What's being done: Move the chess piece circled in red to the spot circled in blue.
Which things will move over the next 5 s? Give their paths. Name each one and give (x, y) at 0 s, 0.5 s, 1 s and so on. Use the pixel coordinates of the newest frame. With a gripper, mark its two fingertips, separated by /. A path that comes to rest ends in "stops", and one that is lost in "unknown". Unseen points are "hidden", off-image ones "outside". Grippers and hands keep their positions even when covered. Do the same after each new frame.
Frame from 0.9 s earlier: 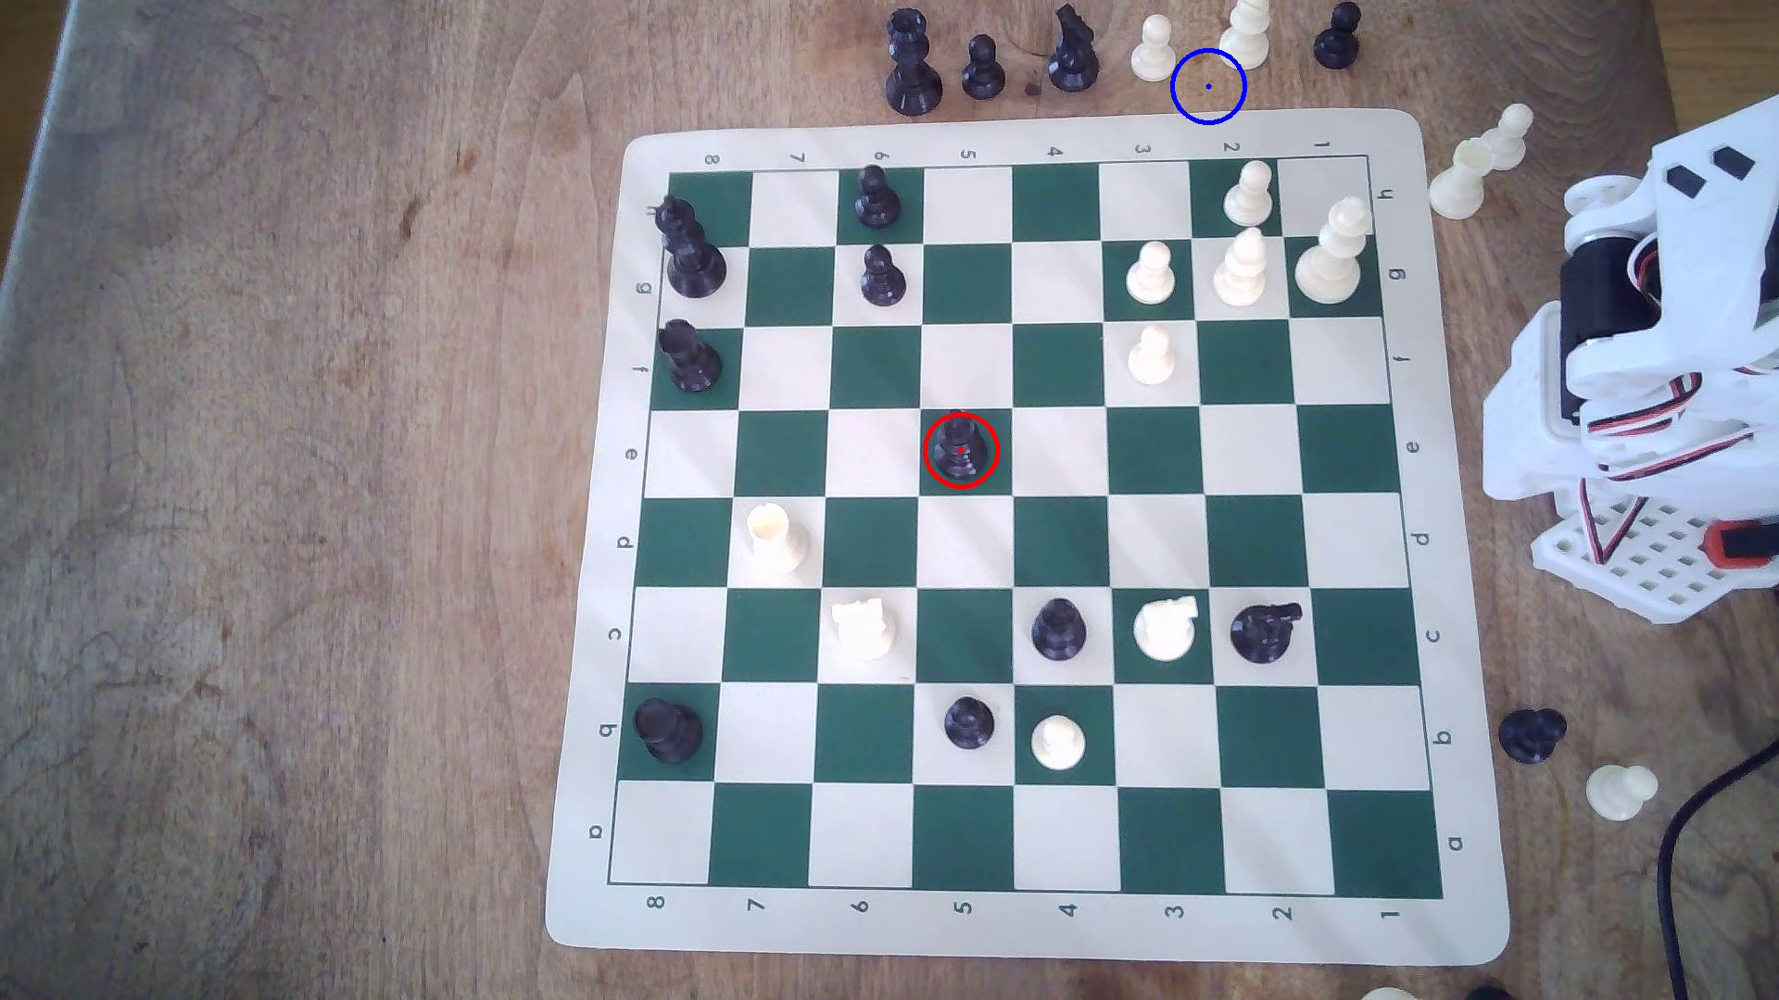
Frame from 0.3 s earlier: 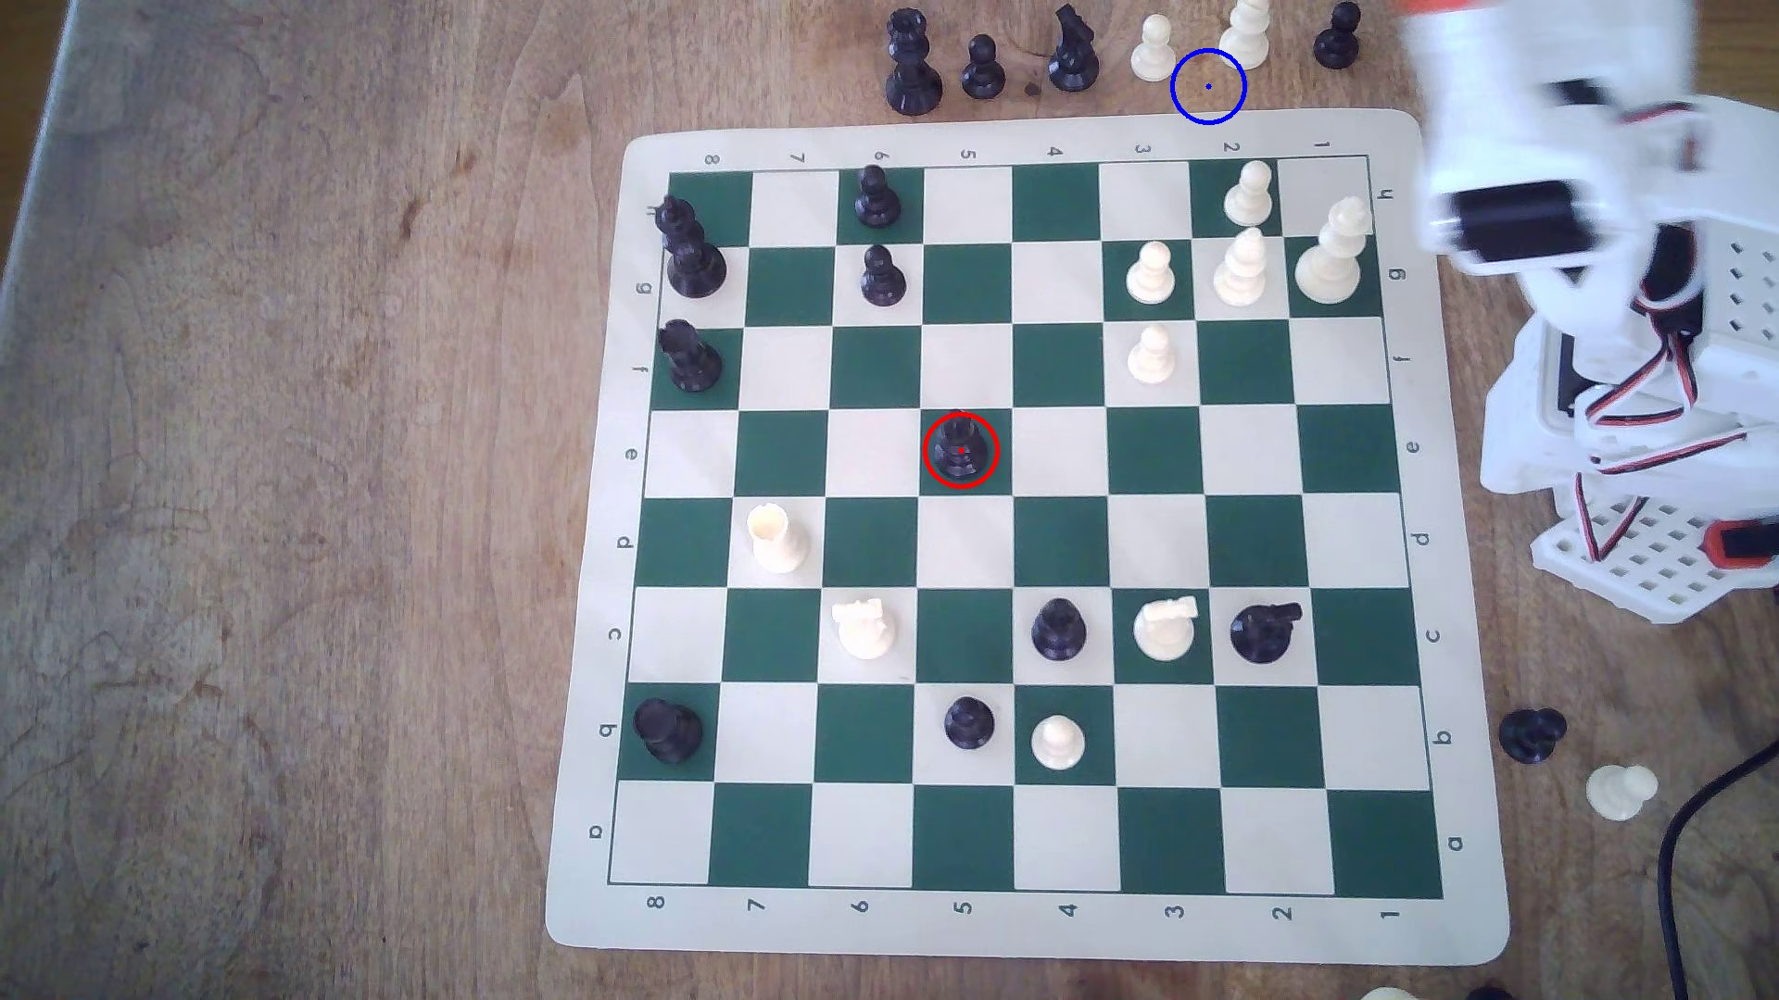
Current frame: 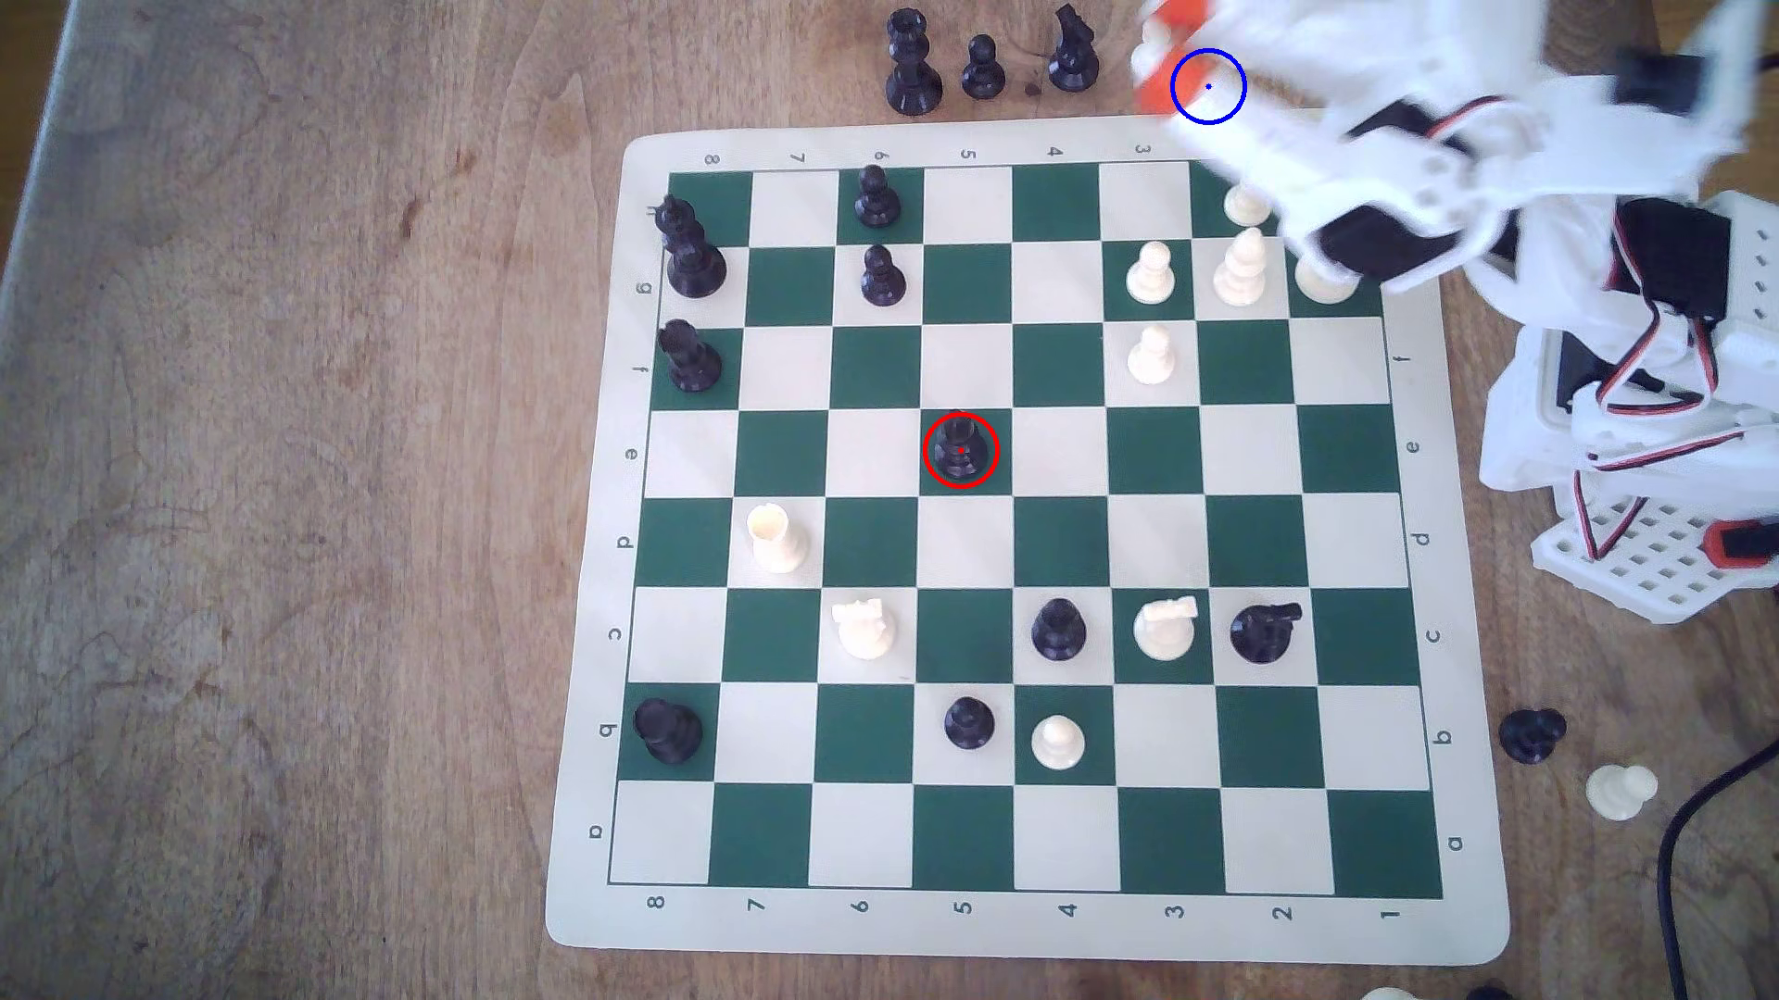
black chess piece: (959, 447) (959, 447) (959, 447) (959, 447) (959, 447) (959, 447) (959, 447) (959, 447) (995, 383) (1085, 223) (1162, 95)
gripper: (1127, 19)/(1121, 40) (1053, 258)/(1051, 293) (1032, 299)/(1009, 352) (969, 353)/(946, 422) (953, 375)/(938, 436) (954, 407)/(939, 459) (955, 417)/(944, 459) (949, 429)/(945, 445) (944, 398)/(940, 415) (1031, 146)/(1021, 161) (1190, 34)/(1178, 47)

